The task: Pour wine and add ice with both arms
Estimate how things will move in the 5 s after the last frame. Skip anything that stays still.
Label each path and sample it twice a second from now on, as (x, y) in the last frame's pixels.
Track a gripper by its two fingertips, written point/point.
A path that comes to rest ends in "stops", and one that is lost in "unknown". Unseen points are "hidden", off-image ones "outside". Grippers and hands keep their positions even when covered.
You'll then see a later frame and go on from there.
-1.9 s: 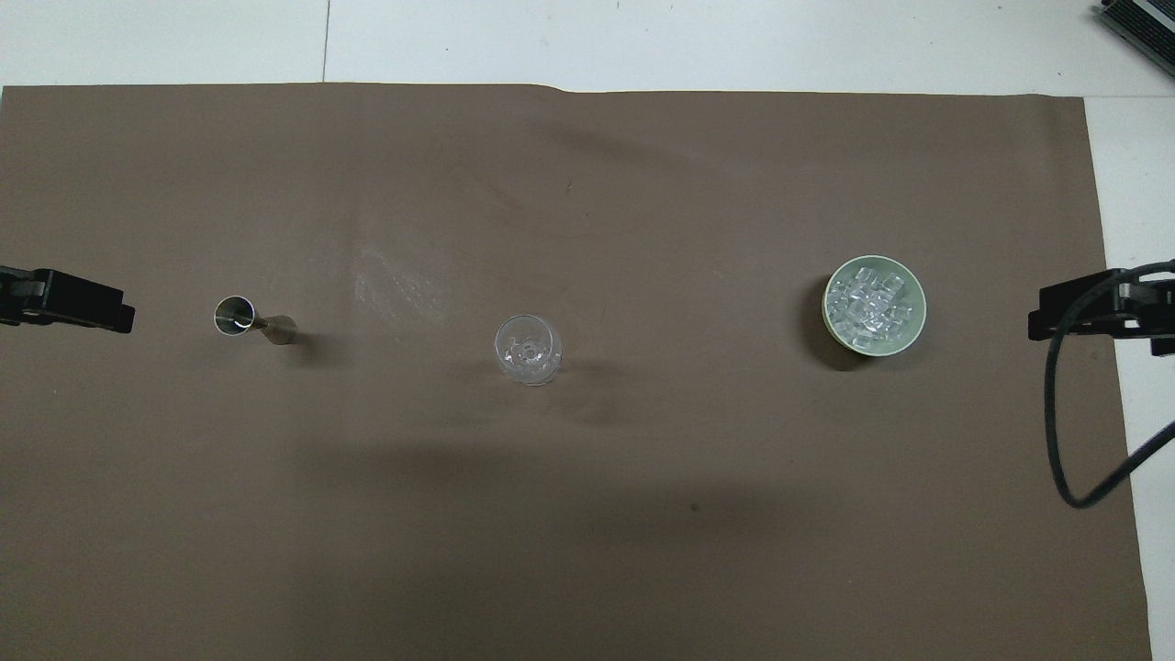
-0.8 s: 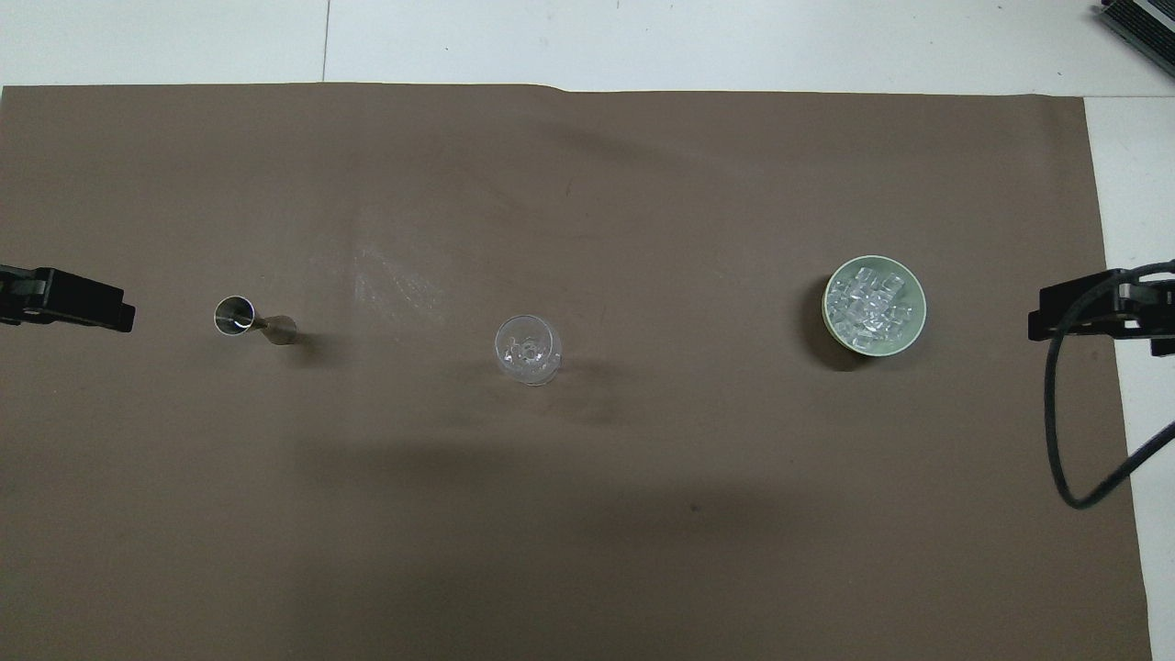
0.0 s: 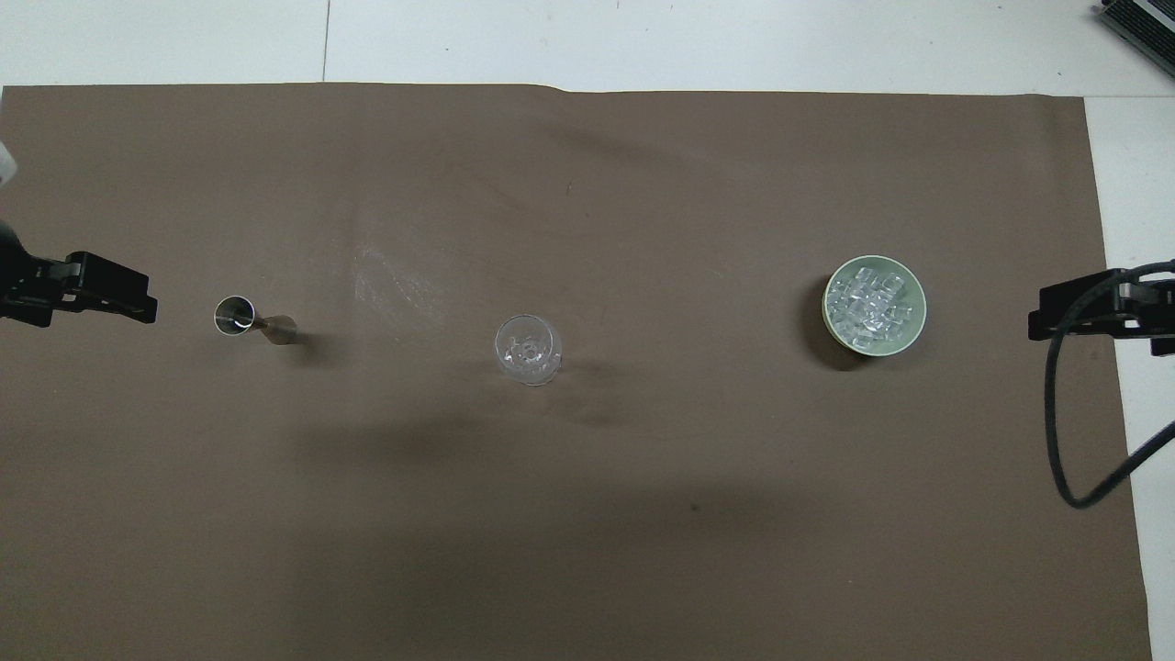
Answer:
robot's left gripper: (151, 306)/(53, 310) (141, 300)/(51, 318) (126, 281)/(60, 334) (97, 269)/(57, 343) (131, 266)/(110, 341) (155, 278)/(140, 347) (197, 284)/(187, 347) (188, 293)/(178, 355) (202, 288)/(194, 353) (216, 290)/(212, 356) (233, 291)/(230, 356)

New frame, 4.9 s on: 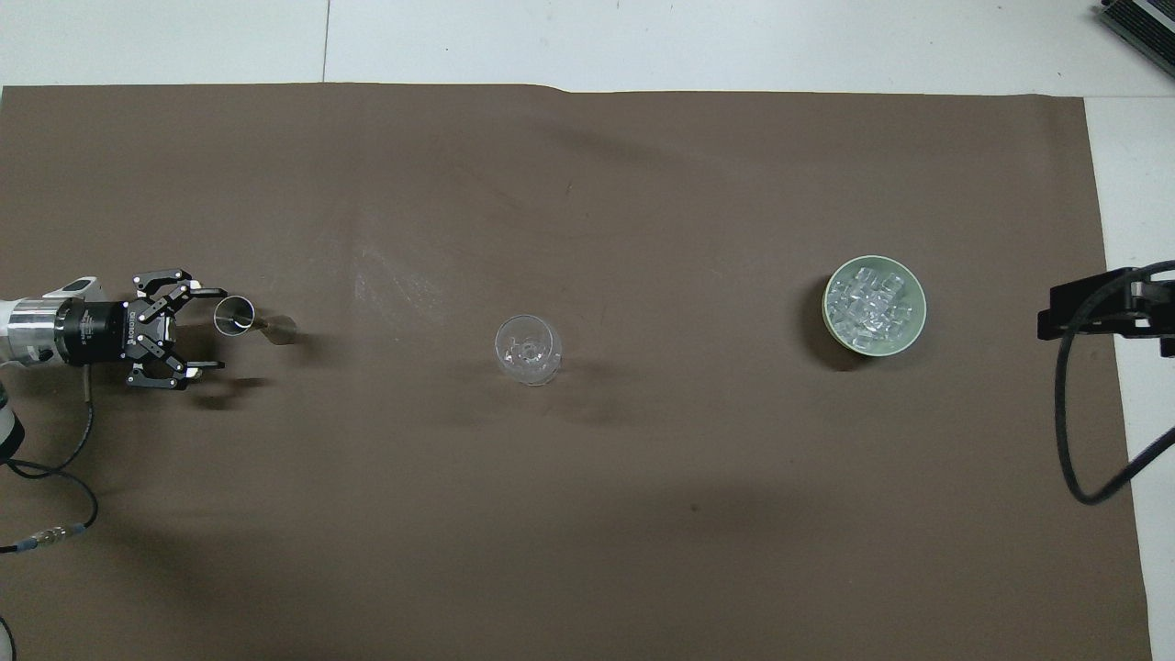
robot's left gripper: (226, 291)/(224, 356) (241, 289)/(237, 355) (246, 288)/(243, 354) (253, 284)/(250, 351) (258, 282)/(254, 349) (259, 283)/(255, 350) (262, 288)/(259, 347) (263, 290)/(261, 344) (267, 298)/(266, 335) (268, 308)/(268, 327) (269, 308)/(268, 327)

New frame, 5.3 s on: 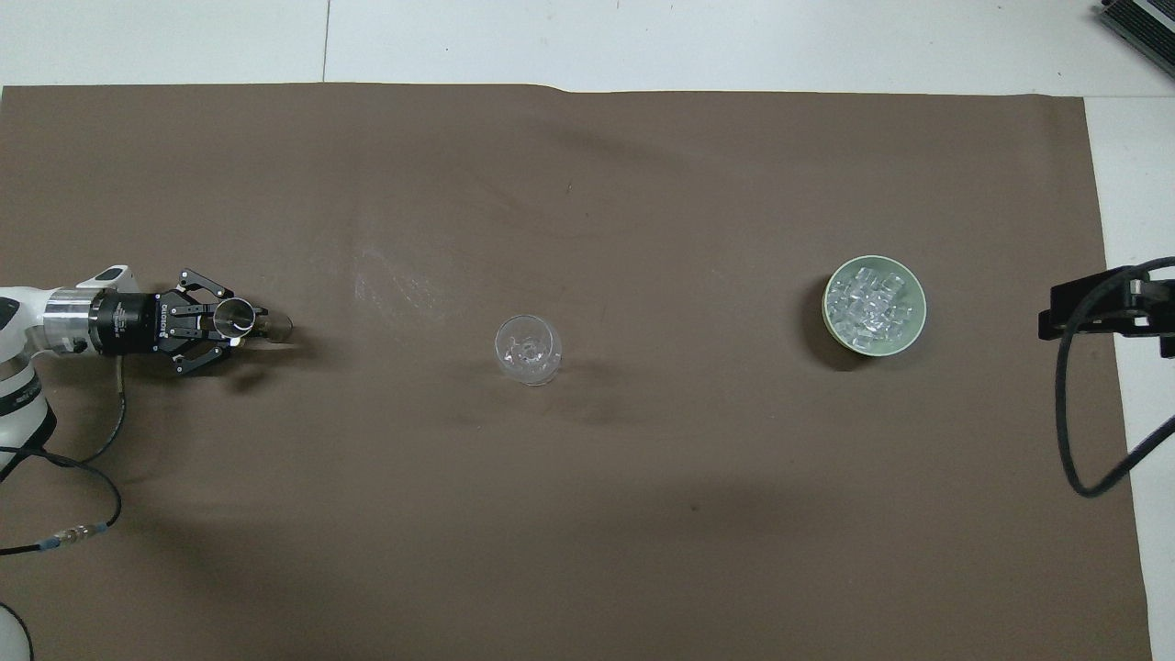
steel jigger: (253, 321) (241, 317) (213, 302) (202, 291) (226, 279) (262, 272) (310, 287) (364, 303) (412, 315) (443, 323) (459, 329)
robot's left gripper: (267, 309)/(267, 327) (257, 305)/(256, 324) (230, 289)/(229, 309) (215, 275)/(213, 297) (251, 268)/(248, 290) (283, 252)/(281, 275) (325, 276)/(323, 299) (393, 292)/(393, 314) (424, 304)/(424, 327) (452, 311)/(452, 334) (466, 316)/(467, 340)

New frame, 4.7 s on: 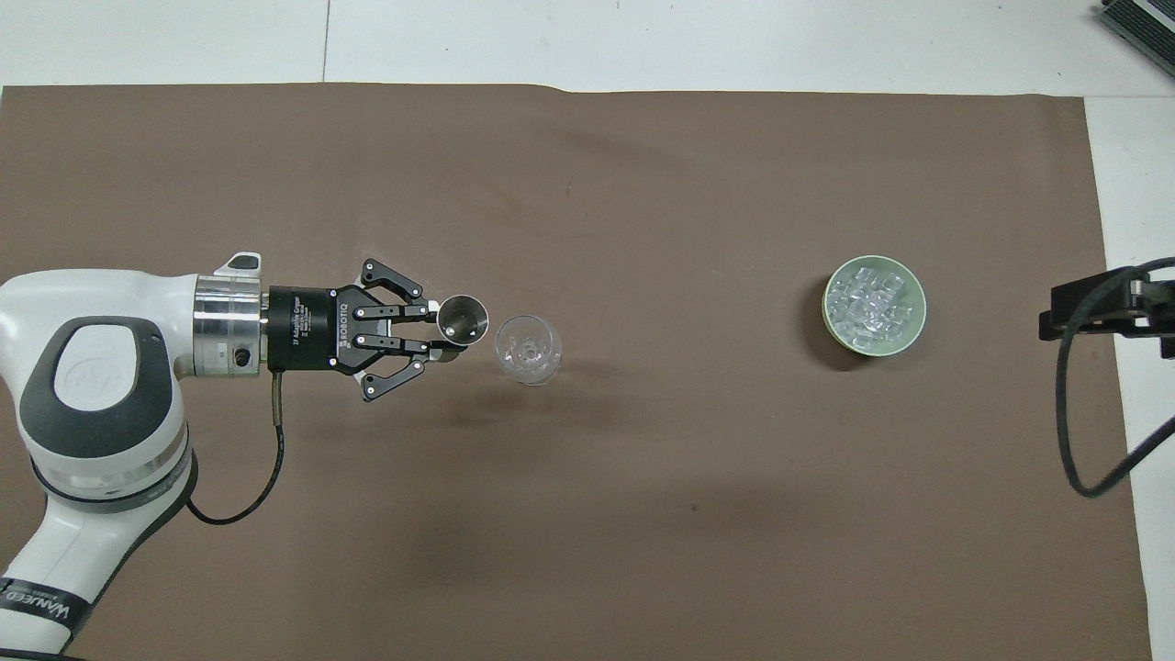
steel jigger: (457, 327) (461, 331) (467, 342) (477, 343) (478, 342) (482, 344) (487, 347) (489, 346) (485, 350) stops
robot's left gripper: (464, 314)/(465, 337) (467, 319)/(468, 342) (470, 331)/(470, 353) (478, 334)/(478, 356) (475, 331)/(476, 354) (476, 334)/(476, 356) (478, 338)/(478, 360) (479, 336)/(480, 358) (474, 341)/(474, 363) stops

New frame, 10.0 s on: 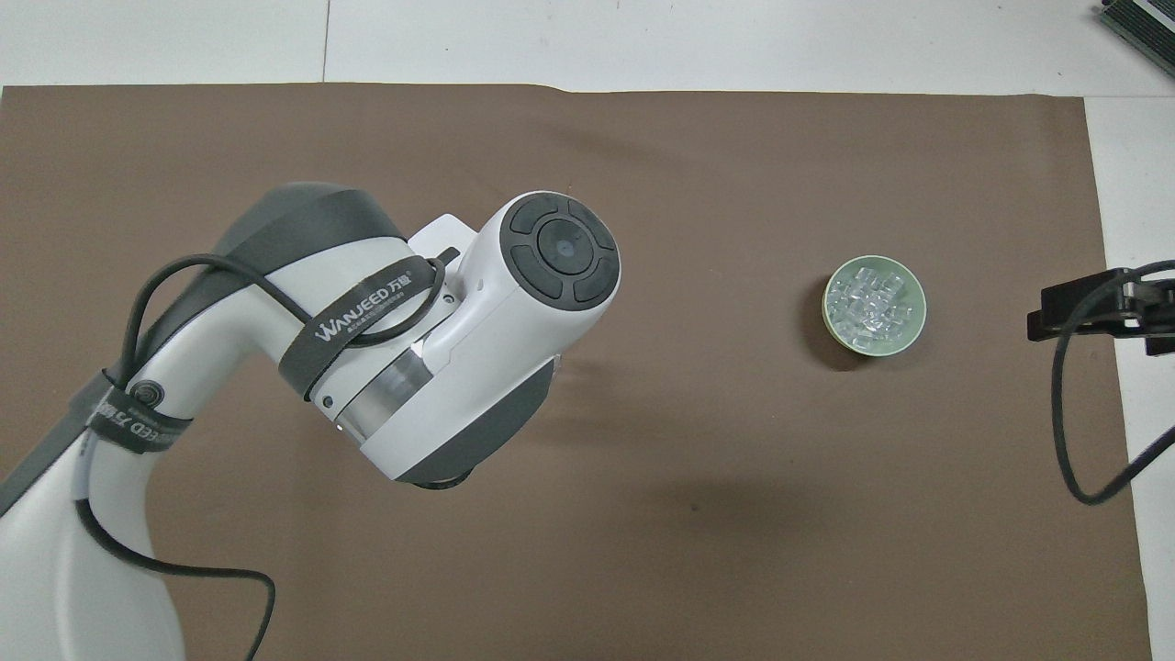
steel jigger: hidden hidden hidden hidden hidden hidden hidden (440, 320) (354, 288) (266, 269) (204, 274)
robot's left gripper: (459, 351)/(459, 372) (459, 352)/(459, 373) (455, 350)/(454, 371) (457, 352)/(456, 372) (460, 351)/(460, 371) (463, 347)/(462, 367) (454, 338)/(451, 358) (421, 312)/(416, 331) (352, 285)/(345, 304) (272, 262)/(263, 282) (221, 271)/(211, 289)
robot's right gripper: (1146, 342)/(1035, 328) (1146, 342)/(1035, 328) (1146, 342)/(1035, 328) (1146, 342)/(1035, 328) (1146, 342)/(1035, 328) (1146, 335)/(1036, 321) (1149, 334)/(1039, 320) (1152, 326)/(1043, 311) (1154, 317)/(1044, 302) (1151, 310)/(1042, 294) (1144, 309)/(1036, 294)

